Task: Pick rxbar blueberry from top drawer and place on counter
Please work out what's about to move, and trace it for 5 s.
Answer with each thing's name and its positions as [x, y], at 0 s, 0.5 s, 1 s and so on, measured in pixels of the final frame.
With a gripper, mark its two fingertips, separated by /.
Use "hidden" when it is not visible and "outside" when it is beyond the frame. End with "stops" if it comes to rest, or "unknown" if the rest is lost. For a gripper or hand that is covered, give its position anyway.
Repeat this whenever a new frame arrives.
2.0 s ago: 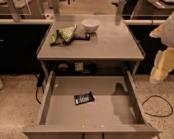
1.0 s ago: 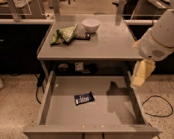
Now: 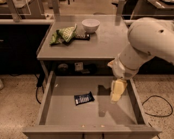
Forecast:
robot gripper with yellow fingers: [113, 102]/[108, 65] [110, 107]/[104, 69] [103, 105]/[96, 71] [96, 106]/[88, 73] [85, 114]/[79, 80] [84, 113]/[78, 80] [85, 112]/[77, 81] [88, 113]/[81, 83] [91, 115]/[83, 86] [90, 114]/[83, 88] [88, 111]/[83, 93]

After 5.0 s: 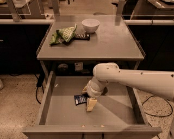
blue rxbar blueberry bar: [84, 99] [84, 101] [84, 101] [87, 98] [90, 92] [95, 82] [100, 72] [106, 58] [109, 45] [101, 41] [93, 40]
robot gripper with yellow fingers: [88, 111]/[83, 93] [85, 106]/[82, 96] [86, 106]/[83, 96] [88, 102]/[85, 92] [92, 96]/[88, 86] [97, 87]/[93, 76] [102, 78]/[98, 65] [109, 63]/[105, 51] [113, 49]/[108, 37] [104, 43]/[100, 34] [95, 42]/[92, 34]

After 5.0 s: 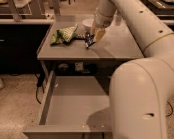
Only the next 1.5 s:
robot gripper with yellow fingers: [95, 42]/[92, 34] [95, 44]/[91, 36] [95, 45]/[91, 38] [95, 45]/[92, 38]

